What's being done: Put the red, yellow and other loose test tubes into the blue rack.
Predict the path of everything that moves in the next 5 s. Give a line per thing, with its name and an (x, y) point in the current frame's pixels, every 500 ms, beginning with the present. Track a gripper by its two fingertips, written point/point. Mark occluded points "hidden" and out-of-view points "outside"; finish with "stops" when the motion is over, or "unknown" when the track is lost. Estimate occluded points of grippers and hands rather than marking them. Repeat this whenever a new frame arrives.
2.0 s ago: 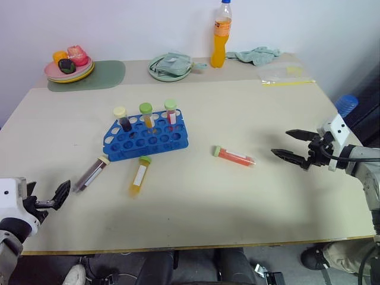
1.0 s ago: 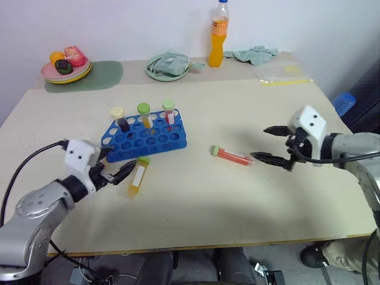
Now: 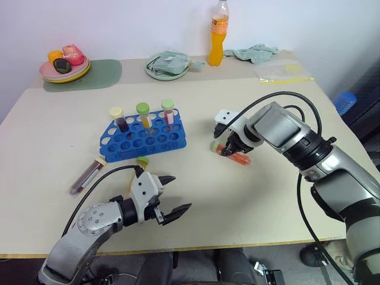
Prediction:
red test tube with pale green cap: (231, 154) (178, 109) (168, 117) (166, 119) (164, 124) (168, 129) stops
yellow test tube with green cap: (137, 176) (134, 177) (134, 177) (134, 177) (134, 177) (134, 177) (134, 177) (143, 178) (183, 191) (202, 204) (220, 215)
left gripper: (176, 178)/(192, 204) (121, 144)/(146, 156) (116, 133)/(145, 142) (121, 144)/(147, 153) (121, 147)/(147, 156) (121, 147)/(150, 150) (118, 171)/(142, 178) (126, 166)/(135, 166) (116, 162)/(123, 162) (118, 161)/(125, 162) (118, 164)/(124, 166)
right gripper: (223, 154)/(229, 145) (170, 106)/(182, 98) (161, 110)/(173, 107) (160, 114)/(171, 110) (157, 121)/(169, 114) (151, 113)/(169, 96) (163, 154)/(172, 128) (161, 159)/(171, 133) (163, 160)/(171, 135) (179, 162)/(187, 138) (199, 165)/(205, 142)

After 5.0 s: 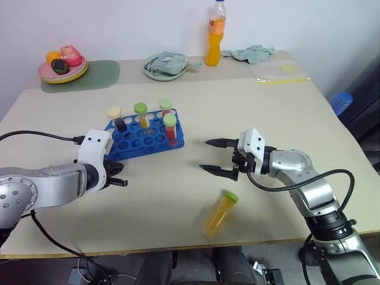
yellow test tube with green cap: (220, 215) (220, 214) (220, 214) (206, 205) (157, 182) (117, 177) (107, 178) (109, 178) (113, 178) (119, 178) (121, 174)
left gripper: (118, 164)/(124, 166) (121, 168)/(129, 172) (127, 175)/(141, 185) (129, 176)/(146, 188) (131, 162)/(155, 173) (119, 165)/(144, 174) (107, 163)/(134, 169) (104, 166)/(129, 169) (106, 168)/(126, 169) (112, 172)/(126, 173) (117, 165)/(131, 167)
right gripper: (199, 165)/(205, 142) (211, 180)/(213, 154) (230, 205)/(225, 179) (212, 205)/(208, 179) (205, 197)/(203, 170) (205, 199)/(203, 173) (204, 201)/(202, 175) (204, 202)/(202, 176) (198, 197)/(198, 171) (190, 190)/(193, 164) (188, 186)/(192, 159)

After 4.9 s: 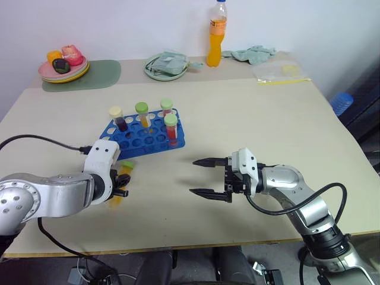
yellow test tube with green cap: (121, 185) (125, 132) (136, 118) (143, 122) (144, 124) (148, 132) stops
dark brown test tube with cream cap: hidden (86, 176) (86, 176) (86, 176) (86, 176) (86, 176) hidden (85, 177) (83, 176) (89, 163) (110, 128)
left gripper: (117, 175)/(130, 178) (118, 125)/(133, 125) (129, 111)/(143, 110) (137, 115)/(150, 113) (138, 118)/(152, 117) (139, 123)/(159, 124) (80, 91)/(116, 91) (73, 135)/(101, 140) (76, 161)/(93, 166) (85, 154)/(97, 157) (101, 121)/(115, 121)
right gripper: (189, 190)/(192, 163) (184, 169)/(193, 147) (182, 159)/(194, 139) (182, 158)/(195, 138) (183, 159)/(195, 139) (182, 159)/(194, 140) (184, 160)/(195, 140) (188, 171)/(194, 147) (187, 179)/(193, 153) (185, 180)/(191, 155) (181, 177)/(189, 154)

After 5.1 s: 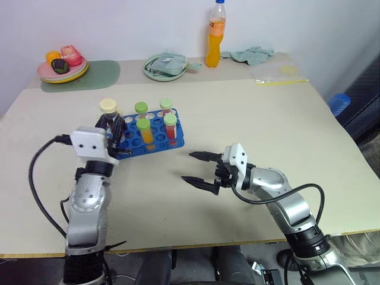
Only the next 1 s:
dark brown test tube with cream cap: (114, 121) (122, 128) (119, 138)
left gripper: (104, 115)/(118, 114) (114, 123)/(126, 122) (106, 121)/(134, 125)

